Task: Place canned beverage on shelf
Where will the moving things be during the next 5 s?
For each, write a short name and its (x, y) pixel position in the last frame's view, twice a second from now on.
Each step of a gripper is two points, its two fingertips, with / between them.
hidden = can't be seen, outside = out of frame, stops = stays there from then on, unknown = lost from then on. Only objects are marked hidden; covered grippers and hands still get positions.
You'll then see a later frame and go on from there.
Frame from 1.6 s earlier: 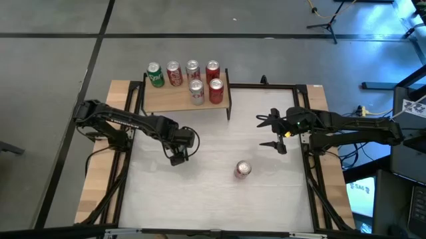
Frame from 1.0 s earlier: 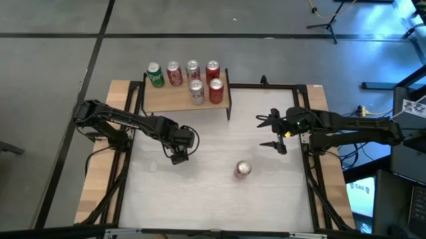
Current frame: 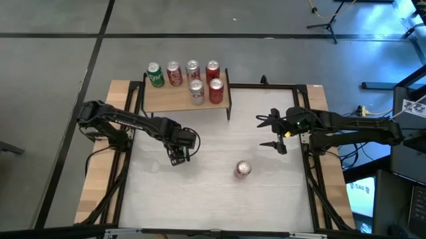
green soda can: hidden hidden (170, 97) (166, 93) (162, 91) (157, 95) (154, 94) stops
robot's left gripper: (176, 143)/(179, 154) (168, 125)/(172, 136) (167, 95)/(173, 105) (158, 82)/(165, 91) (156, 81)/(164, 90) (150, 87)/(158, 95) (147, 86)/(156, 96) (147, 85)/(155, 96) (147, 85)/(156, 96) (146, 83)/(157, 96) (146, 79)/(157, 92)

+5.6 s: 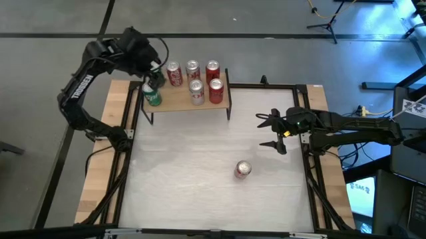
dark red soda can: (242, 170) (242, 170) (242, 170) (242, 170) (242, 170) (242, 170) (242, 170) (241, 170) (239, 168) (230, 159) (222, 142)
robot's left gripper: (152, 68)/(165, 80) (182, 79)/(189, 95) (206, 100)/(209, 119) (215, 118)/(217, 137) (214, 125)/(215, 146) (214, 127)/(215, 148) (214, 127)/(215, 148) (214, 127)/(215, 148) (214, 127)/(215, 148) (213, 123)/(215, 144) (199, 124)/(207, 143)
robot's right gripper: (259, 144)/(257, 128) (258, 148)/(254, 132) (260, 160)/(255, 144) (252, 171)/(249, 154) (245, 176)/(243, 159) (245, 178)/(242, 161) (243, 177)/(241, 160) (241, 176)/(240, 160) (239, 174)/(238, 160) (231, 166)/(232, 153) (220, 142)/(224, 129)

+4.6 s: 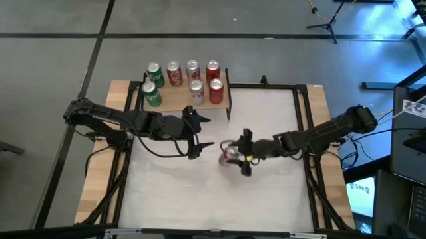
dark red soda can: (228, 157) (221, 138) (220, 131) (218, 129) (218, 129) (219, 127) (219, 125) (220, 125) (220, 125) (220, 125) (218, 121)
robot's left gripper: (211, 121)/(215, 142) (197, 126)/(206, 145) (200, 130)/(212, 145) (206, 126)/(219, 140) (212, 121)/(224, 136) (212, 120)/(224, 134) (216, 120)/(224, 130) (216, 120)/(224, 131) (215, 120)/(223, 130) (215, 120)/(224, 130) (213, 116)/(222, 126)
robot's right gripper: (228, 161)/(229, 148) (220, 139)/(224, 127) (219, 129)/(224, 120) (217, 126)/(223, 117) (216, 125)/(222, 116) (217, 123)/(223, 114) (217, 122)/(224, 113) (217, 122)/(224, 114) (218, 123)/(224, 115) (217, 126)/(224, 115) (228, 121)/(234, 108)

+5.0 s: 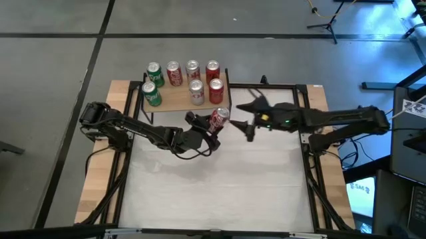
dark red soda can: (218, 121) (214, 112) (202, 107) (191, 101) (179, 96) (174, 97) (171, 99) (172, 95) stops
robot's left gripper: (213, 116)/(222, 126) (209, 110)/(220, 118) (195, 109)/(209, 115) (175, 98)/(189, 103) (173, 96)/(187, 98) (169, 94)/(182, 95) (167, 100)/(179, 99) (167, 96)/(179, 96) stops
robot's right gripper: (228, 121)/(234, 108) (256, 112)/(264, 98) (267, 116)/(272, 104) (263, 122)/(269, 108) stops

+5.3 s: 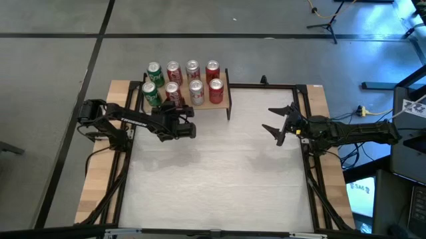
robot's left gripper: (169, 98)/(184, 98) (170, 100)/(186, 100) (169, 100)/(185, 101) (167, 98)/(183, 99) (168, 98)/(184, 98) (169, 98)/(184, 97) (171, 99)/(186, 100) (169, 84)/(186, 86) (172, 71)/(188, 75) (169, 78)/(184, 82) (170, 81)/(185, 86)

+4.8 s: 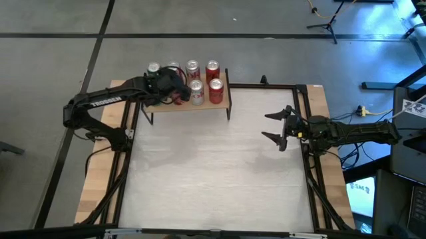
robot's left gripper: (170, 81)/(185, 86) (169, 83)/(184, 89) (172, 84)/(183, 89) (169, 82)/(180, 88) (168, 79)/(177, 87) (171, 78)/(179, 87) (171, 75)/(179, 84) (161, 73)/(166, 81) (156, 96)/(157, 97) (165, 110)/(165, 110) (171, 116)/(171, 116)
robot's right gripper: (261, 132)/(265, 116) (261, 132)/(265, 116) (261, 132)/(264, 116) (261, 132)/(264, 117) (261, 132)/(264, 117) (261, 132)/(264, 116) (261, 132)/(264, 117) (261, 132)/(264, 117) (271, 124)/(272, 121) (275, 124)/(275, 124) (271, 128)/(271, 128)

